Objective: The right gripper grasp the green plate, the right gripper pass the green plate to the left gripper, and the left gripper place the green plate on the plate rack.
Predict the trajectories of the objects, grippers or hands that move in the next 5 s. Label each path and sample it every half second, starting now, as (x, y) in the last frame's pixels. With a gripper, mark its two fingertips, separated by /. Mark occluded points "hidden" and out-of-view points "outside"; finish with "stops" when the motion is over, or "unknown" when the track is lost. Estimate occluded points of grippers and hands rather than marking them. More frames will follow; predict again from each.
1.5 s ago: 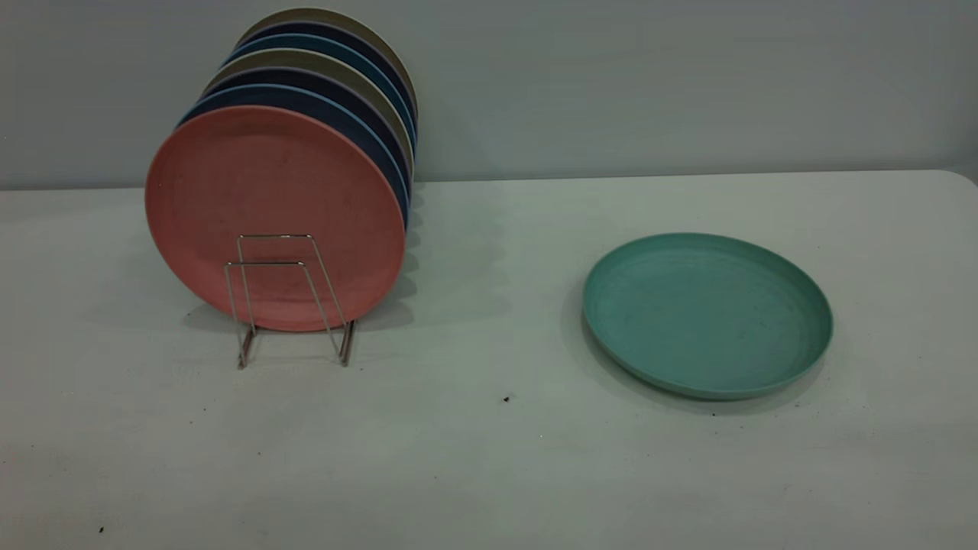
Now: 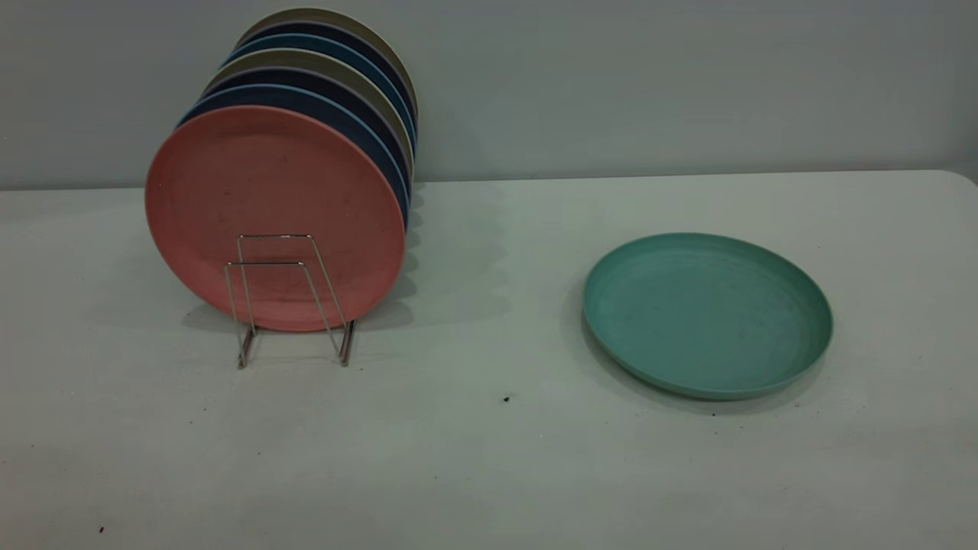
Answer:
green plate: (707, 315) (707, 315) (707, 315) (707, 315) (707, 315) (707, 315) (707, 315) (703, 313) (673, 306) (638, 297) (570, 285)
robot's left gripper: outside outside outside outside outside outside outside outside outside outside/(17, 151) (150, 237)/(194, 204)
robot's right gripper: outside outside outside outside (874, 197)/(919, 217) (854, 300)/(888, 325) (829, 311)/(859, 336) (785, 321)/(814, 345) (798, 342)/(799, 343) (821, 257)/(822, 257) (694, 235)/(695, 235)

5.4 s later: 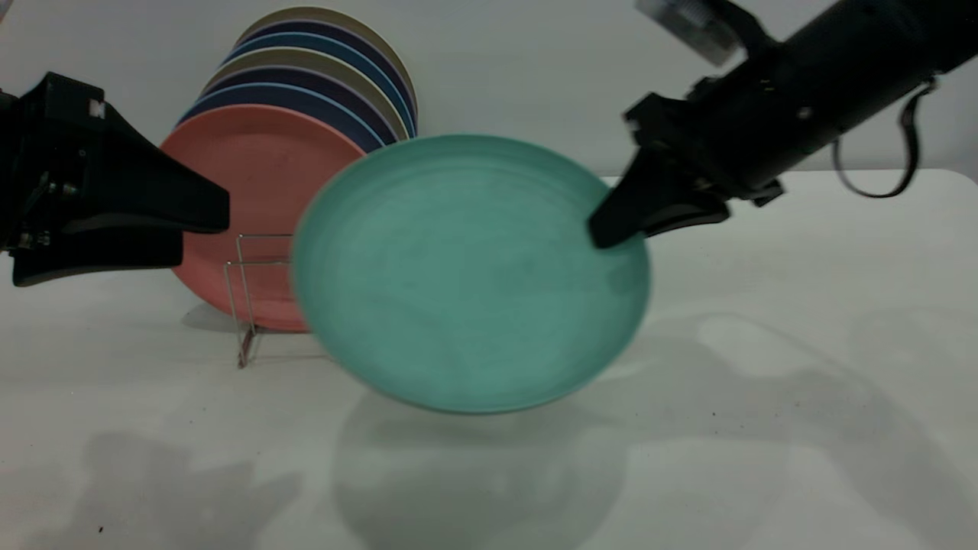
green plate: (471, 273) (271, 244) (239, 235) (215, 220) (211, 188) (208, 156) (209, 153) (215, 181) (220, 209) (220, 221) (261, 246)
robot's left gripper: (186, 246)/(227, 214) (189, 244)/(227, 214) (174, 238)/(187, 233) (197, 170)/(201, 182) (109, 103)/(101, 120) (160, 55)/(157, 73) (210, 57)/(209, 74) (219, 89)/(218, 106) (233, 145)/(232, 161) (233, 146)/(231, 169) (232, 133)/(230, 161)
robot's right gripper: (598, 235)/(599, 235) (440, 209)/(442, 210) (442, 182)/(482, 202) (675, 170)/(717, 194) (803, 181)/(842, 202) stops

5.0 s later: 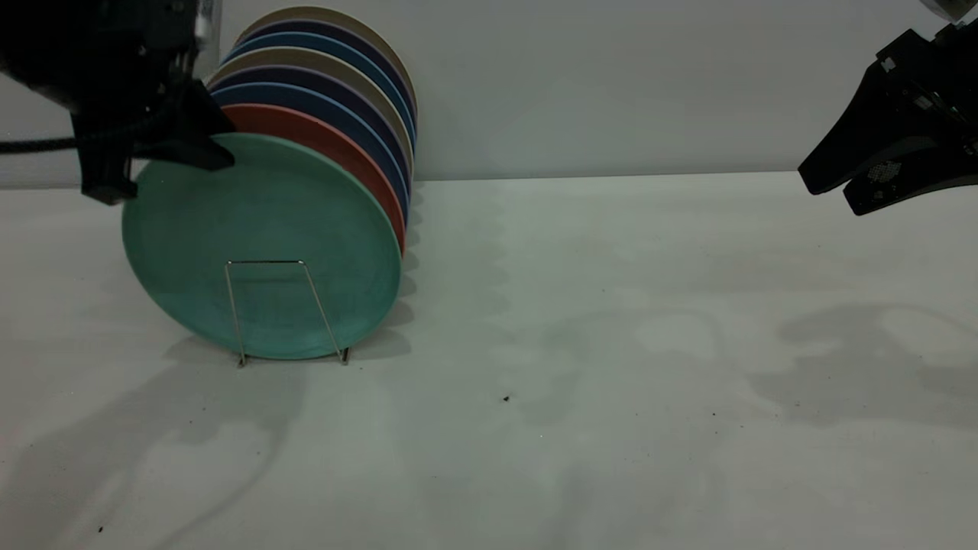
robot's left gripper: (232, 133)/(230, 161) (220, 93)/(220, 133) outside outside outside outside outside outside outside outside outside
robot's right gripper: (807, 185)/(846, 204) (808, 184)/(849, 203) (788, 175)/(835, 176) outside outside outside outside outside outside outside outside

